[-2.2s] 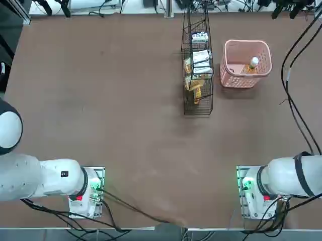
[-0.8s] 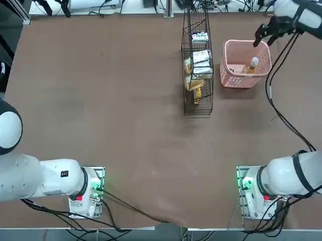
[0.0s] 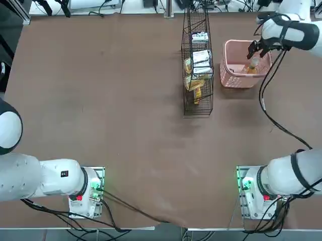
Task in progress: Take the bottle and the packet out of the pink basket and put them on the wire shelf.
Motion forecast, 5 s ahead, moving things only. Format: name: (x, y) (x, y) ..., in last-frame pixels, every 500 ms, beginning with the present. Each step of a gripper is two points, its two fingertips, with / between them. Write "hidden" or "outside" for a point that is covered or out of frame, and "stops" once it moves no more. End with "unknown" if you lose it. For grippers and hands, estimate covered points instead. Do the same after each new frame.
bottle of yellow liquid with white cap: (249, 70) (249, 70) (249, 70) (249, 70) (249, 69) (252, 58) (259, 38) (251, 26) (240, 19) (228, 17) (215, 22)
right gripper: (249, 58)/(261, 57) (247, 63)/(259, 62) (246, 66)/(258, 64) (247, 67)/(257, 66) (248, 65)/(257, 64) (252, 53)/(261, 52) (260, 31)/(270, 31) (253, 17)/(262, 20) (244, 9)/(252, 15) (233, 7)/(240, 15) (219, 12)/(225, 21)

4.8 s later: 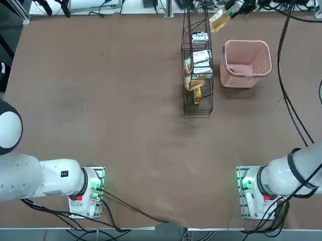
bottle of yellow liquid with white cap: (221, 19) (210, 25) (205, 31) (202, 34) (199, 37) (198, 38) (197, 39) stops
right gripper: (226, 8)/(232, 17) (214, 16)/(220, 25) (208, 24)/(214, 32) (204, 26)/(211, 34) (202, 29)/(209, 35) (200, 30)/(208, 36) (199, 30)/(208, 36) stops

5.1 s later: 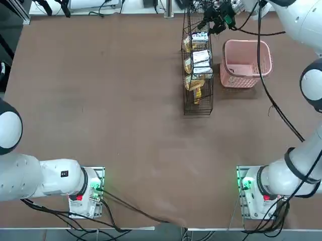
right gripper: (198, 28)/(207, 35) (201, 23)/(209, 30) (209, 22)/(216, 28) (224, 23)/(233, 28) (241, 24)/(254, 27) (255, 27)/(270, 27) (258, 33)/(273, 32) (258, 39)/(272, 38) (246, 50)/(259, 50) (238, 60)/(250, 60) (234, 66)/(245, 66)

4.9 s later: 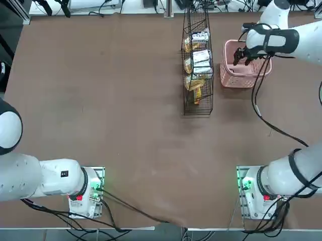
small white packet: (232, 75) (232, 75) (232, 75) (232, 75) (232, 75) (232, 75) (232, 75) (233, 74) (234, 71) (240, 61) (248, 46)
right gripper: (234, 65)/(246, 65) (231, 69)/(242, 69) (230, 70)/(239, 71) (230, 70)/(238, 73) (230, 71)/(237, 73) (229, 72)/(236, 74) (230, 73)/(235, 74) (230, 73)/(235, 74) (231, 71)/(236, 71) (235, 61)/(243, 61) (243, 46)/(252, 46)

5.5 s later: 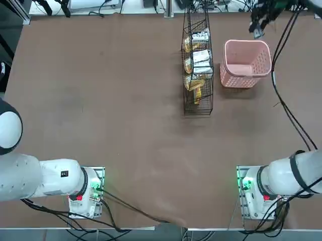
small white packet: (257, 31) (247, 17) (237, 7) (223, 8) (210, 9) (203, 14) (200, 17) (199, 18) stops
right gripper: (251, 31)/(261, 30) (239, 19)/(250, 17) (228, 11)/(238, 7) (218, 13)/(224, 7) (208, 16)/(210, 7) (202, 22)/(203, 11) (199, 25)/(200, 14) (198, 25)/(199, 15) stops

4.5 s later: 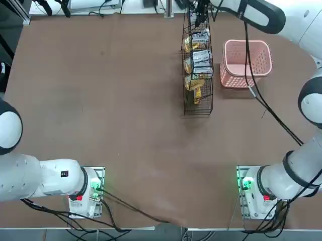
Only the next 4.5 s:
right gripper: (197, 27)/(198, 16) (197, 28)/(198, 14) (209, 16)/(207, 3) outside outside outside (281, 9)/(301, 9) (279, 11)/(300, 11) (279, 12)/(298, 13) (278, 13)/(297, 15)

